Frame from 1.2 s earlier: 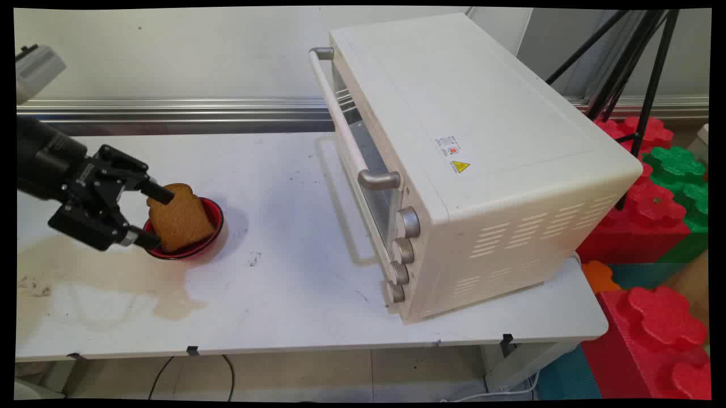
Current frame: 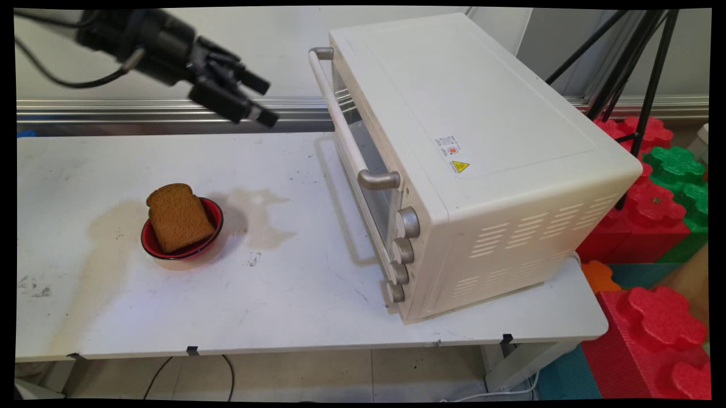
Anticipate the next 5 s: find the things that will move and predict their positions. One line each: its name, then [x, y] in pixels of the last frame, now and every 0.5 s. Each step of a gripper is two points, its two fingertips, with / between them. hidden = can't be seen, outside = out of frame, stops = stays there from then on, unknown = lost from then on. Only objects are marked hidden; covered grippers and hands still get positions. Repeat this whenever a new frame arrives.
toaster oven glass door with handle: [362, 158] [362, 158] [362, 158] [362, 158] [362, 158] [358, 159] [351, 161] [339, 165] [326, 173] [316, 183] [309, 192]
black robot gripper: [275, 121]/[267, 88] [317, 99]/[305, 69] [341, 94]/[332, 74] [346, 95]/[347, 88] [354, 105]/[354, 99] [350, 114]/[351, 108] [334, 122]/[336, 115] [312, 138]/[314, 131] [290, 162]/[293, 155] [275, 179]/[277, 172] [260, 191]/[262, 184]

